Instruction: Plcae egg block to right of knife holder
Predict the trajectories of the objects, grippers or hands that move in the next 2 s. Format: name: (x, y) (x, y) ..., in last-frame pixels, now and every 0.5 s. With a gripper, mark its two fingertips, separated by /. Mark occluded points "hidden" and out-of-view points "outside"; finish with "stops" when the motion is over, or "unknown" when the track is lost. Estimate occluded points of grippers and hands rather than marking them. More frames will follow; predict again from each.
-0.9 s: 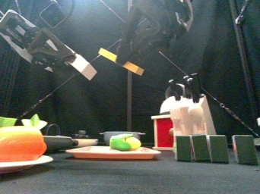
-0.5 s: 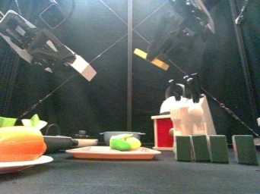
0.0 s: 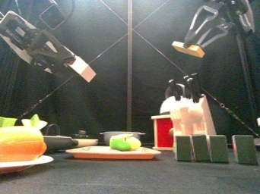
flat yellow block: (188, 49) (239, 90) (243, 114) (246, 130) (247, 132)
right gripper: (186, 47)/(194, 49) (236, 90)/(243, 88) (243, 115)/(247, 113) (247, 132)/(250, 130) (247, 135)/(250, 132)

